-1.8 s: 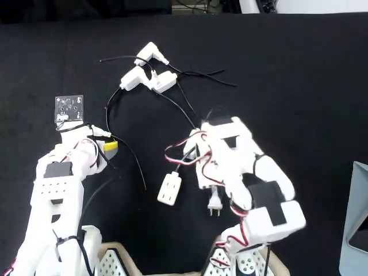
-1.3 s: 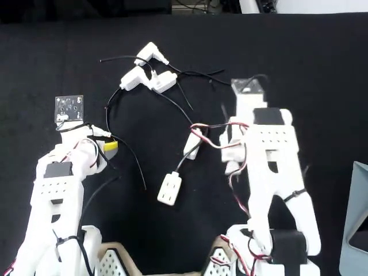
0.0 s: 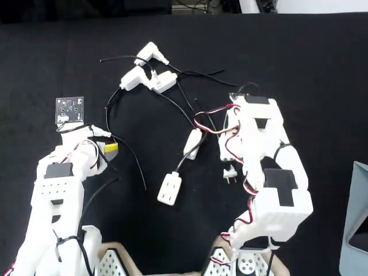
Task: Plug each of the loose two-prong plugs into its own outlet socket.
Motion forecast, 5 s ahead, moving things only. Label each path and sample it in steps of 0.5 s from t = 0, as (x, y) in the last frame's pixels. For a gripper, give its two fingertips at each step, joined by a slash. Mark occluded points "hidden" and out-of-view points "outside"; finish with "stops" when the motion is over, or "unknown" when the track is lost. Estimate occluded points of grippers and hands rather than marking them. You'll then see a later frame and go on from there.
white two-prong plug with black cord: (230, 172) (228, 174) (225, 176) (223, 176) (222, 176) (220, 175) (219, 175) hidden hidden (179, 162) (188, 158)
left gripper: (87, 142)/(118, 144) (87, 142)/(118, 144) (87, 142)/(118, 144) (87, 142)/(118, 144) (87, 142)/(118, 145) (87, 142)/(118, 145) (89, 137)/(122, 139) (96, 123)/(133, 125) (105, 112)/(146, 114) (127, 114)/(169, 121) (126, 116)/(169, 125)
right gripper: (227, 155)/(239, 155) (224, 157)/(234, 157) (221, 159)/(229, 158) (219, 160)/(226, 159) (218, 160)/(225, 158) (217, 159)/(224, 158) (214, 158)/(221, 156) (209, 154)/(216, 151) (200, 153)/(208, 148) (180, 162)/(192, 155) (183, 162)/(195, 155)

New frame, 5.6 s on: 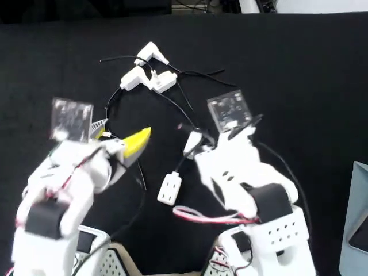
white two-prong plug with black cord: (206, 148) (220, 144) (234, 139) (237, 138) (237, 138) (205, 138) (213, 133) (232, 127) (243, 124) (241, 124) (215, 123)
white outlet socket with black cord: (170, 187) (170, 187) (170, 187) (165, 171) (156, 159) (154, 159) (154, 150) (154, 139) (156, 131) (157, 136) (157, 136)
white outlet socket with black cord: (193, 143) (193, 143) (193, 143) (193, 143) (193, 143) (193, 143) (200, 136) (207, 127) (212, 121) stops
left gripper: (108, 119)/(151, 128) (131, 149)/(166, 161) (153, 179)/(180, 194) (158, 165)/(174, 180) (151, 148)/(162, 167) (116, 151)/(136, 163) (122, 143)/(141, 155) (137, 132)/(154, 146) (147, 124)/(163, 140) (139, 131)/(158, 146) (109, 133)/(137, 141)
right gripper: (204, 155)/(214, 151) (220, 155)/(230, 152) (236, 155)/(246, 154) (239, 155)/(249, 155) (239, 155)/(249, 155) (207, 153)/(216, 150) (214, 148)/(223, 146) (230, 143)/(240, 142) (240, 140)/(250, 140) (239, 140)/(249, 141) (215, 137)/(225, 135)

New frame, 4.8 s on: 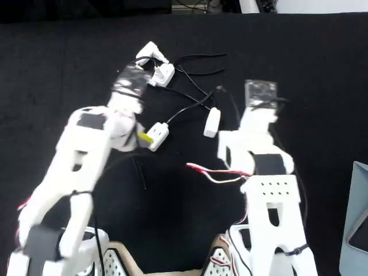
white two-prong plug with black cord: (238, 125) (181, 120) (149, 122) (141, 128) (139, 129) (138, 125) (138, 118) (141, 101) (145, 94) stops
white outlet socket with black cord: (157, 136) (156, 136) (156, 136) (156, 136) (156, 135) (156, 133) (156, 129) (159, 111) (159, 100) stops
left gripper: (127, 130)/(152, 141) (84, 138)/(115, 141) (66, 142)/(100, 142) stops
right gripper: (236, 141)/(246, 141) (184, 131)/(192, 126) (154, 130)/(162, 124) (147, 135)/(154, 129) (146, 136)/(153, 129) (146, 133)/(154, 127) (147, 128)/(154, 121) (149, 110)/(156, 104) (151, 103)/(164, 95) (201, 116)/(221, 112) (203, 123)/(219, 120)

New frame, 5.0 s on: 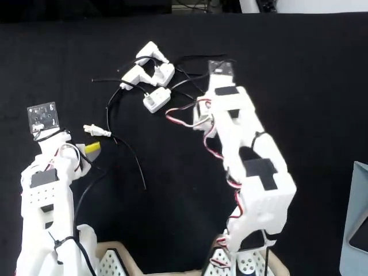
white outlet socket with black cord: (211, 122) (236, 120) (237, 121) (221, 121) (175, 142) (175, 148) (175, 154) (175, 155) (172, 156) (162, 161) (162, 161)
left gripper: (66, 143)/(100, 143) (66, 143)/(100, 143) (66, 143)/(100, 143) (66, 143)/(100, 143) (66, 143)/(100, 143) (66, 143)/(100, 143) (66, 143)/(100, 143) (66, 143)/(100, 143) (59, 146)/(93, 144) (58, 146)/(92, 144) (54, 147)/(87, 144)
right gripper: (203, 123)/(219, 120) (230, 120)/(245, 120) (232, 126)/(248, 126) (216, 131)/(232, 129) (171, 148)/(186, 143) (170, 152)/(185, 147) (170, 155)/(185, 152) (179, 149)/(194, 145) (173, 158)/(186, 153) (158, 165)/(171, 158) (153, 154)/(167, 147)

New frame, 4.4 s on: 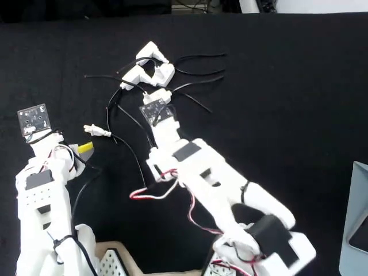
white two-prong plug with black cord: (100, 132) (100, 132) (100, 132) (100, 132) (101, 133) (116, 129) (162, 138) (212, 156) (216, 185) (218, 171) (214, 172)
left gripper: (59, 146)/(93, 144) (55, 147)/(88, 144) (40, 151)/(73, 144) (40, 152)/(73, 145) (40, 152)/(73, 145) (41, 154)/(74, 147) (49, 151)/(85, 145) (67, 153)/(105, 145) (79, 155)/(118, 154) (74, 157)/(112, 154) (80, 171)/(117, 174)
right gripper: (159, 167)/(171, 160) (154, 156)/(168, 149) (139, 149)/(154, 141) (124, 147)/(136, 138) (127, 139)/(132, 134) (132, 126)/(138, 122) (180, 133)/(186, 130) (233, 151)/(239, 150) (229, 167)/(235, 168) (205, 151)/(219, 144) (202, 152)/(221, 148)

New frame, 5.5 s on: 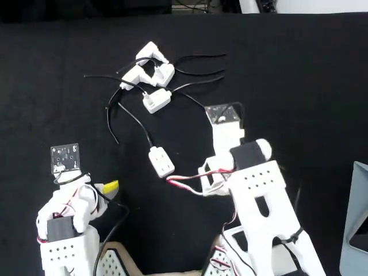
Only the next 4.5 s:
white two-prong plug with black cord: (146, 95) (146, 95) (146, 95) (146, 95) (142, 94) (138, 93) (131, 91) (128, 90) stops
white two-prong plug with black cord: hidden hidden (214, 172) (214, 172) (210, 164) (207, 155) (206, 152) (207, 153) (207, 154) (207, 158)
white outlet socket with black cord: (158, 99) (158, 99) (158, 99) (158, 99) (155, 98) (153, 97) (147, 97) (144, 97) stops
right gripper: (209, 180)/(228, 177) (206, 177)/(226, 174) (203, 164)/(222, 167) (202, 155)/(220, 162) (201, 149)/(216, 152) (200, 144)/(212, 142) (200, 141)/(210, 137) (201, 141)/(210, 138) stops

